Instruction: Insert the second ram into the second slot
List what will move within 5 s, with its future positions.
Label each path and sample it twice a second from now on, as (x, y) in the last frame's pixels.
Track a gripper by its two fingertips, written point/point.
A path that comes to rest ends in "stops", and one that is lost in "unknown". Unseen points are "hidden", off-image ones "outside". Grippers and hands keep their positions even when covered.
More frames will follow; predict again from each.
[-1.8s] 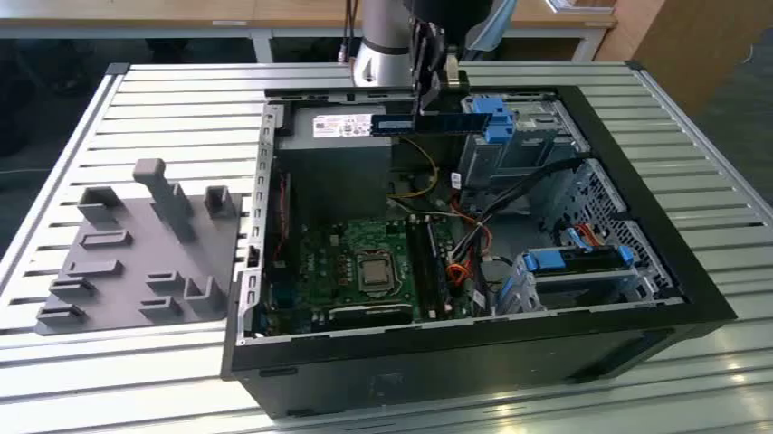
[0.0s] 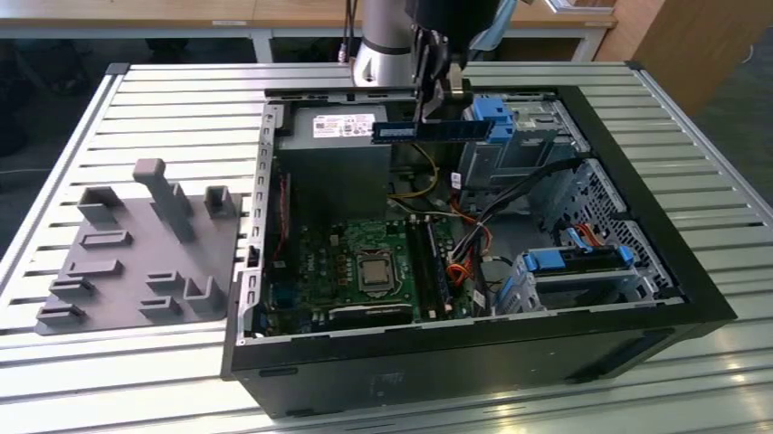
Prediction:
blue RAM stick: (432, 131) (433, 134) (433, 137) (435, 140) (436, 143) (437, 146) (437, 149) (438, 150) stops
gripper: (425, 132)/(425, 134) (425, 135)/(426, 137) (426, 138)/(427, 140) (427, 141)/(427, 143) (428, 144)/(428, 146) (429, 147)/(429, 150) (429, 150)/(430, 152) stops

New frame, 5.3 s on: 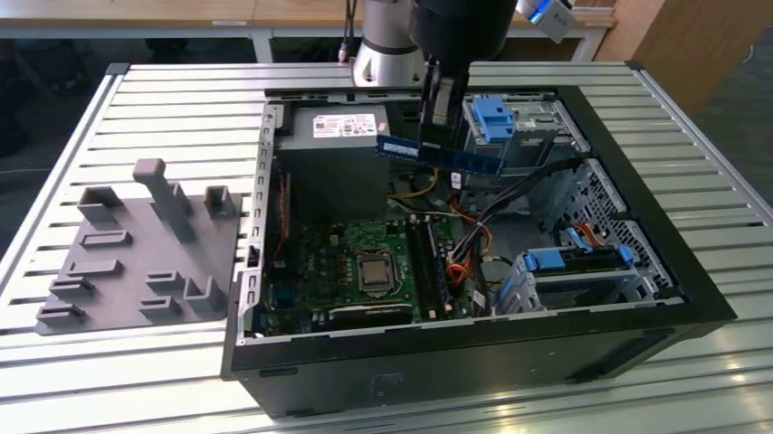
blue RAM stick: (440, 157) (440, 159) (439, 160) (438, 162) (438, 164) (438, 166) (438, 168) (437, 170) (436, 172) (434, 174) (432, 177)

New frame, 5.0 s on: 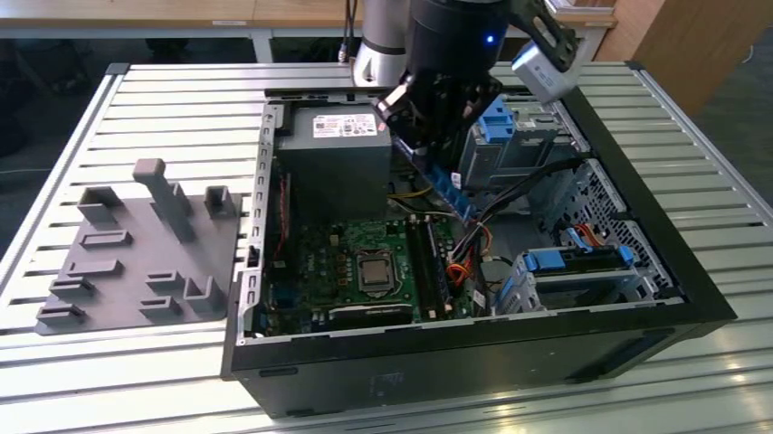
blue RAM stick: (432, 177) (432, 181) (431, 184) (430, 188) (429, 193) (427, 198) (427, 203) (427, 209) (427, 214) (427, 220) (427, 225)
gripper: (429, 166)/(426, 167) (429, 167)/(426, 168) (428, 168)/(425, 169) (428, 170)/(425, 171) (427, 173)/(424, 173) (427, 178)/(423, 178) (426, 185)/(422, 185) (425, 191)/(421, 191) (425, 197)/(421, 197) (425, 202)/(422, 202) (425, 205)/(422, 205)

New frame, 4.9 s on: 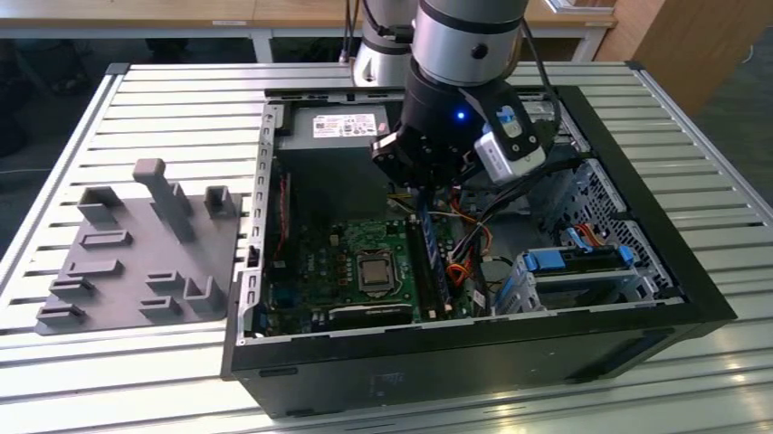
blue RAM stick: (428, 224) (427, 228) (427, 231) (427, 234) (426, 238) (426, 242) (426, 246) (428, 249) (430, 252) (429, 255) (429, 258)
gripper: (425, 205)/(422, 205) (425, 208)/(422, 208) (424, 211)/(421, 211) (424, 214)/(421, 214) (424, 218)/(421, 218) (424, 221)/(421, 221) (424, 225)/(421, 225) (426, 229)/(423, 229) (427, 231)/(425, 231) stops

